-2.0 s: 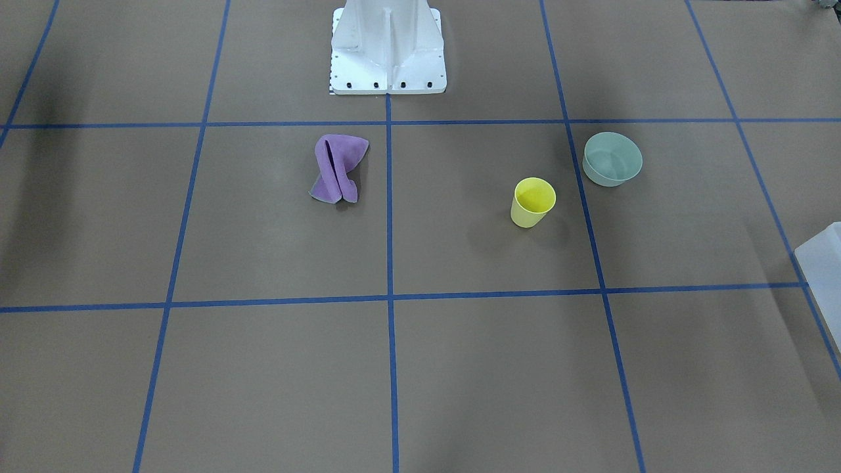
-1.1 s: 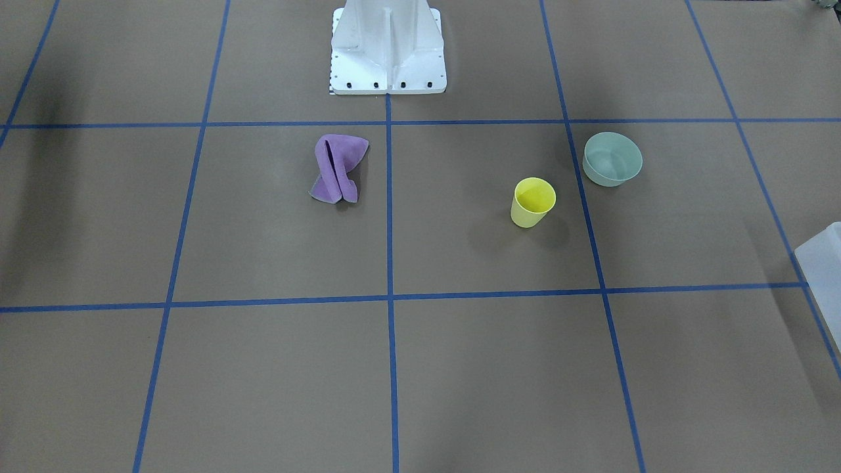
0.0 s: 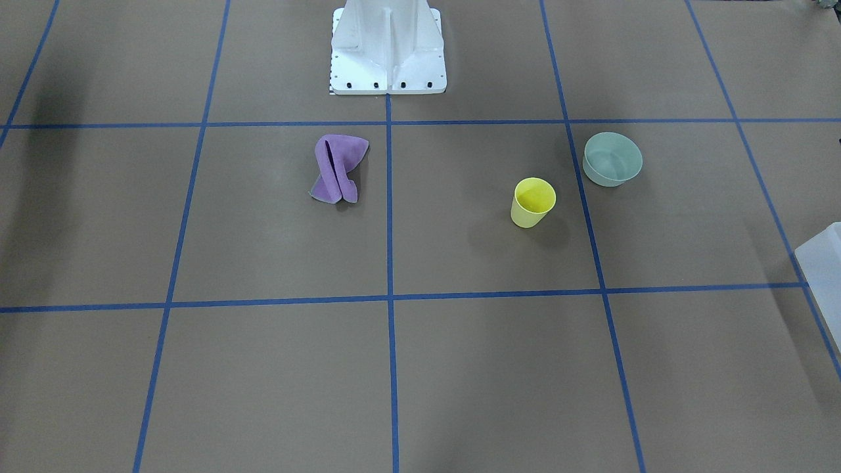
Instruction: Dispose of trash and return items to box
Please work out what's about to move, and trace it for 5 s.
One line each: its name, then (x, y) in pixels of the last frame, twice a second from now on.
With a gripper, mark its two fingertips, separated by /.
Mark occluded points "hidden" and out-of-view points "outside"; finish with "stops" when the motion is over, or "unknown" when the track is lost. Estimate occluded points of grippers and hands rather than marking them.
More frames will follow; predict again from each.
yellow cup: (532, 202) (532, 202) (532, 202) (532, 202) (531, 202) (529, 200) (527, 199) (596, 207) (658, 215) hidden hidden
robot's left gripper: outside/(840, 146) (780, 158)/(730, 147) (669, 159)/(622, 151) (605, 182)/(561, 177) (583, 197)/(556, 194) (573, 206)/(548, 203) (553, 202)/(552, 202) (587, 198)/(586, 198) (745, 220)/(744, 220) outside outside
robot's right gripper: outside outside (49, 197)/outside (64, 201)/(2, 207) (66, 201)/(4, 207) (67, 201)/(4, 207) (67, 201)/(5, 207) (68, 201)/(6, 207) stops

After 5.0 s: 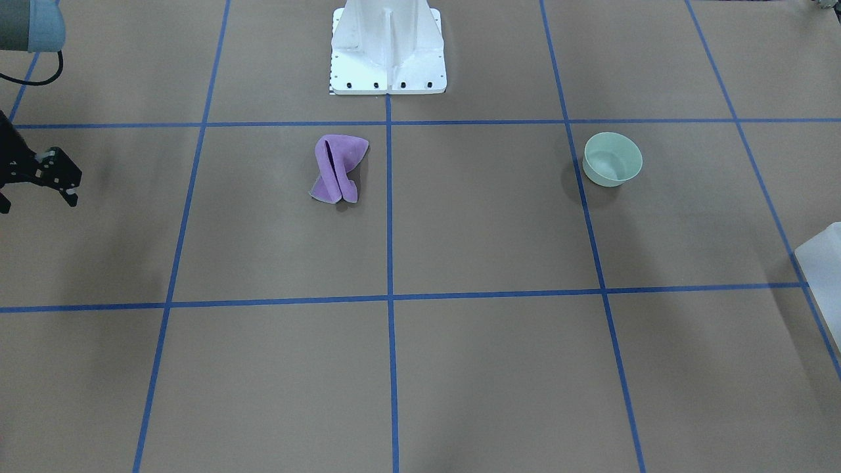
robot's left gripper: outside outside outside outside outside outside/(820, 208) (766, 185)/(719, 169) (721, 169)/(678, 152) (672, 161)/(633, 147) (660, 169)/(623, 158) (640, 175)/(630, 172)

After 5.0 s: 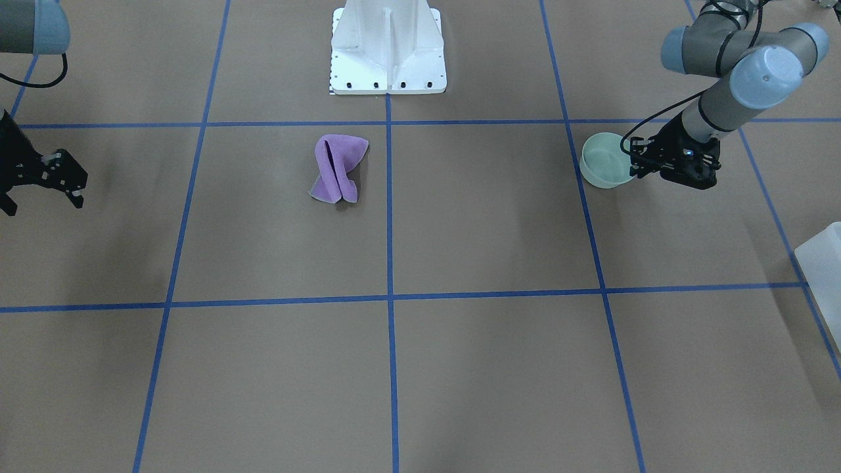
pale green bowl: (608, 160) (601, 166) (645, 173) (697, 179) hidden hidden hidden hidden hidden hidden hidden
robot's left gripper: (642, 175)/(629, 171) (631, 172)/(631, 172) (652, 167)/(652, 167) (723, 176)/(723, 176) outside outside outside outside outside outside outside
robot's right gripper: (79, 206)/(18, 213) (80, 206)/(18, 213) (81, 206)/(20, 213) (82, 206)/(20, 213) (81, 207)/(20, 214) (82, 207)/(21, 214) (82, 208)/(20, 214) (83, 208)/(21, 215) (84, 208)/(22, 215) (88, 207)/(26, 214) (154, 202)/(99, 207)

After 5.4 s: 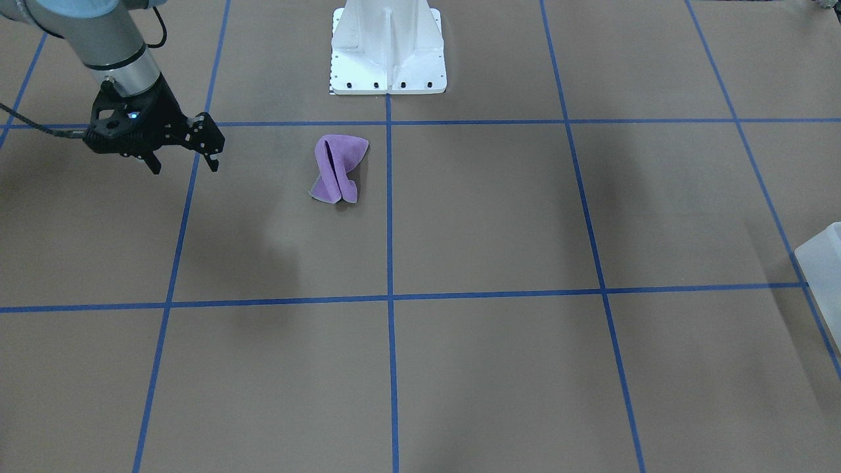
purple cloth: (338, 168) (338, 168) (336, 170) (331, 174) (325, 179) (321, 183) hidden hidden hidden hidden hidden
robot's right gripper: (214, 172)/(161, 174) (281, 135)/(230, 136) (338, 130)/(294, 129) (343, 140)/(312, 138) (327, 147)/(326, 147) (300, 158)/(298, 158) (178, 182)/(177, 182) outside outside outside outside

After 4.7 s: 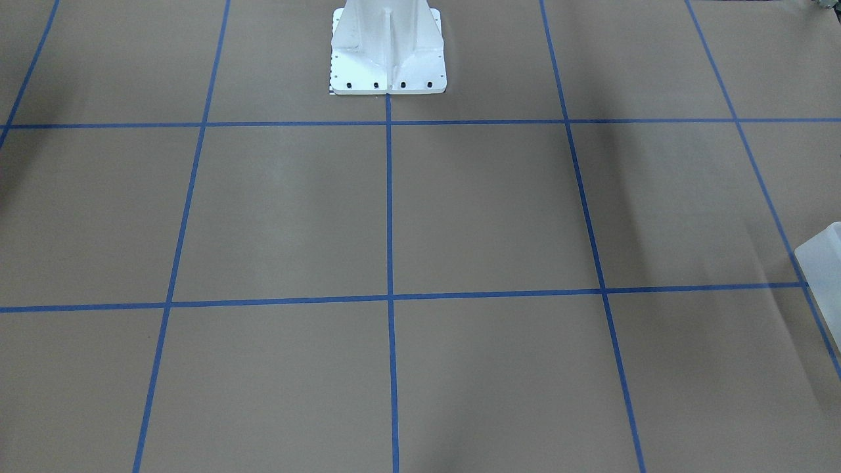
robot's left gripper: outside outside outside/(840, 153) outside/(833, 133) outside outside outside stops

